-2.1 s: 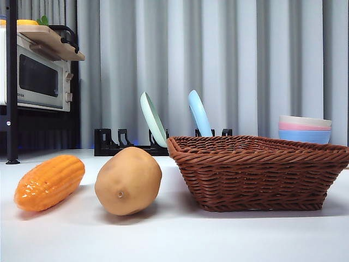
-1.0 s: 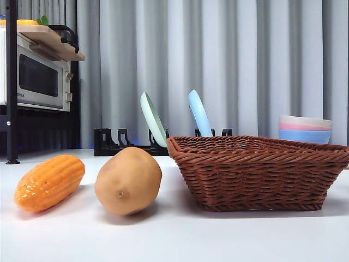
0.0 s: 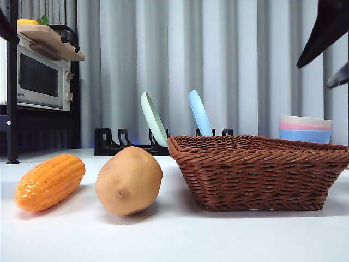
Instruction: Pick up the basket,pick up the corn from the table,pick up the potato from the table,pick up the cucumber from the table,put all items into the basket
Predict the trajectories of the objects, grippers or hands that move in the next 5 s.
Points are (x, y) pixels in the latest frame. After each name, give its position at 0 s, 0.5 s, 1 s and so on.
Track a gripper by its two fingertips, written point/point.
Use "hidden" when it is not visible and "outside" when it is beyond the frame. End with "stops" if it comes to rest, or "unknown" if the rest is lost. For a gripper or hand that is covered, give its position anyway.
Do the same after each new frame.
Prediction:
brown wicker basket: (258, 172) (258, 172) (260, 172) (265, 148) (270, 99) (274, 56) (277, 48) (279, 51) (280, 51) (275, 59) (262, 85)
green cucumber: hidden hidden hidden hidden hidden hidden hidden hidden hidden (120, 125) (114, 6)
left gripper: (16, 43)/(19, 40) (24, 39)/(27, 37) (24, 39)/(27, 37) (19, 62)/(41, 46) (50, 98)/(84, 81) (92, 134)/(125, 124) (99, 162)/(130, 156) (104, 169)/(129, 164) (108, 172)/(124, 170) (111, 168)/(122, 168) outside
right gripper: (298, 67)/(328, 86) (281, 121)/(317, 132) (276, 154)/(296, 158) (280, 132)/(289, 136) (291, 81)/(299, 85) (302, 37)/(310, 41) (305, 27)/(314, 32) (308, 30)/(316, 35) (309, 30)/(317, 35) (302, 40)/(309, 45) (280, 69)/(287, 74)

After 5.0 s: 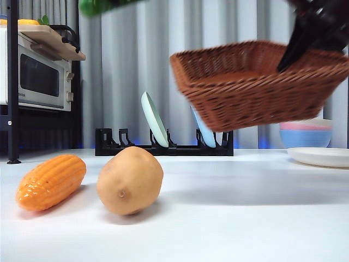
brown wicker basket: (261, 86) (220, 89) (197, 86) (201, 86) (208, 86) (208, 86) (211, 86) (211, 86) (211, 86) (209, 86) (202, 85)
orange corn cob: (50, 183) (50, 183) (50, 183) (50, 183) (50, 183) (50, 183) (49, 183) (36, 182) (28, 59) hidden hidden
green cucumber: (113, 1) hidden (193, 64) hidden hidden hidden hidden hidden hidden hidden hidden
left gripper: outside outside (168, 56)/(197, 50) (151, 38)/(202, 20) outside (7, 148)/(71, 148) (21, 189)/(79, 184) (26, 183)/(60, 188) (8, 55)/(33, 58) outside outside
right gripper: (279, 70)/(286, 75) (248, 76)/(256, 79) (233, 72)/(240, 75) (237, 71)/(245, 75) (244, 71)/(251, 75) (244, 71)/(251, 75) (246, 71)/(253, 75) (246, 71)/(253, 75) (246, 71)/(253, 75) (244, 71)/(251, 75) (237, 71)/(245, 75)

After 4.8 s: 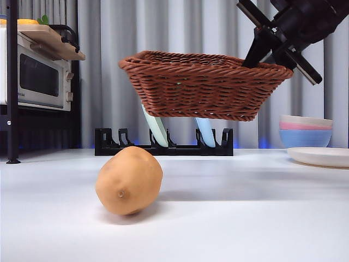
brown wicker basket: (205, 86) (196, 85) (198, 89) (202, 86) (212, 76) (220, 60) (226, 53) (228, 55) (229, 56) (227, 57) (216, 59)
orange corn cob: hidden (158, 40) (161, 68) (164, 73) (176, 64) (186, 47) (193, 40) (194, 42) (195, 43) (192, 44) hidden
tan potato: (129, 181) (129, 181) (129, 181) (129, 181) (129, 181) (129, 181) (129, 181) (124, 182) (85, 122) hidden hidden
left gripper: outside (147, 44)/(176, 41) (145, 63)/(180, 57) (136, 56)/(180, 39) outside outside (94, 166)/(162, 156) (100, 184)/(161, 178) (80, 116)/(132, 113) outside outside
right gripper: (240, 71)/(248, 75) (232, 70)/(239, 74) (234, 72)/(241, 76) (238, 70)/(245, 74) (247, 62)/(253, 65) (255, 46)/(261, 50) (260, 39)/(267, 43) (262, 40)/(268, 44) (263, 41)/(270, 45) (261, 41)/(268, 44) (250, 42)/(257, 46)

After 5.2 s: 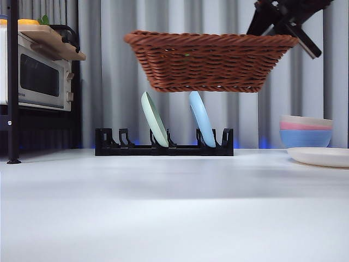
brown wicker basket: (210, 61) (193, 56) (195, 67) (197, 111) (188, 154) (189, 165) stops
orange corn cob: hidden hidden hidden (159, 101) (155, 147) (156, 155) stops
tan potato: hidden (183, 30) (180, 50) (187, 91) (186, 137) (188, 148) stops
left gripper: outside (169, 33)/(203, 32) (161, 46)/(196, 43) outside outside outside outside outside outside outside outside
right gripper: (244, 43)/(251, 46) (229, 40)/(236, 44) (230, 49)/(238, 53) (230, 88)/(238, 91) (226, 133)/(234, 135) (215, 115)/(246, 133) outside outside (314, 65)/(318, 70) stops

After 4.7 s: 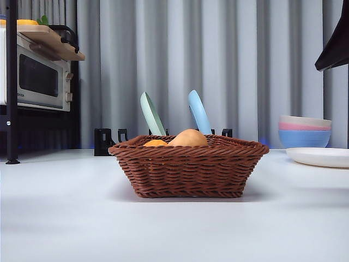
right gripper: (315, 66)/(319, 70) (315, 66)/(319, 70) (315, 66)/(319, 70) (315, 66)/(319, 70) (315, 66)/(319, 70) (315, 66)/(319, 70) (324, 56)/(327, 61) outside outside outside outside

